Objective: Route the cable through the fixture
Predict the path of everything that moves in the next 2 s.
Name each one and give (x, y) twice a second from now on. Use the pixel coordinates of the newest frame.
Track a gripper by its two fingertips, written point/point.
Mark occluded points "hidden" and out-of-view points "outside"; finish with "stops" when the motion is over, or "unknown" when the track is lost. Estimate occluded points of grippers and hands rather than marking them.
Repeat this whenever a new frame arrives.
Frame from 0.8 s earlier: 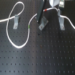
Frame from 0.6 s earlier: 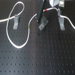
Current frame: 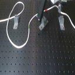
robot gripper: (60, 13)/(60, 12) (60, 13)/(60, 12) (59, 14)/(59, 13) (58, 15)/(59, 14) (57, 16)/(58, 15)

